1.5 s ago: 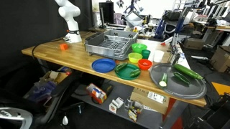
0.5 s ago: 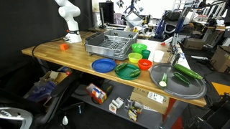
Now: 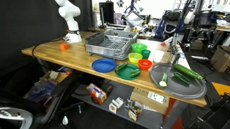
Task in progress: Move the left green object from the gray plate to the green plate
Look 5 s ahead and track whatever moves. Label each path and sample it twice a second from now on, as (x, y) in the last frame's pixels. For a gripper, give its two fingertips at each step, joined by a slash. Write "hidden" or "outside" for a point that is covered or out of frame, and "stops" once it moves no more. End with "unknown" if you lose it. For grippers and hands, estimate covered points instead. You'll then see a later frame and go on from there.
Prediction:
cut cucumber half: (164, 80) (164, 80) (164, 80) (164, 80) (164, 80) (164, 80) (162, 75) (161, 68) (159, 61) (153, 57) (146, 53)
black robot gripper: (189, 48)/(208, 51) (179, 55)/(198, 58) (170, 62)/(188, 65) (163, 67)/(179, 71) (160, 71)/(174, 74) (158, 74)/(169, 77) (157, 71)/(167, 73) (156, 63)/(165, 65) (156, 56)/(164, 58) (152, 52)/(158, 54) (145, 50)/(150, 52)

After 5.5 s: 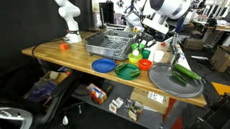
cut cucumber half: (138, 50) (118, 52) (107, 55) (102, 58) (102, 62) (103, 64) (105, 64) (106, 65) (107, 67) stops
black robot gripper: (138, 47)/(142, 49) (118, 49)/(123, 53) (110, 52)/(114, 57) (107, 56)/(110, 61) (106, 60)/(109, 65) (108, 62)/(111, 66) (109, 61)/(112, 65) (110, 60)/(112, 64) (108, 61)/(113, 64) (103, 59)/(110, 63) (95, 53)/(103, 58)

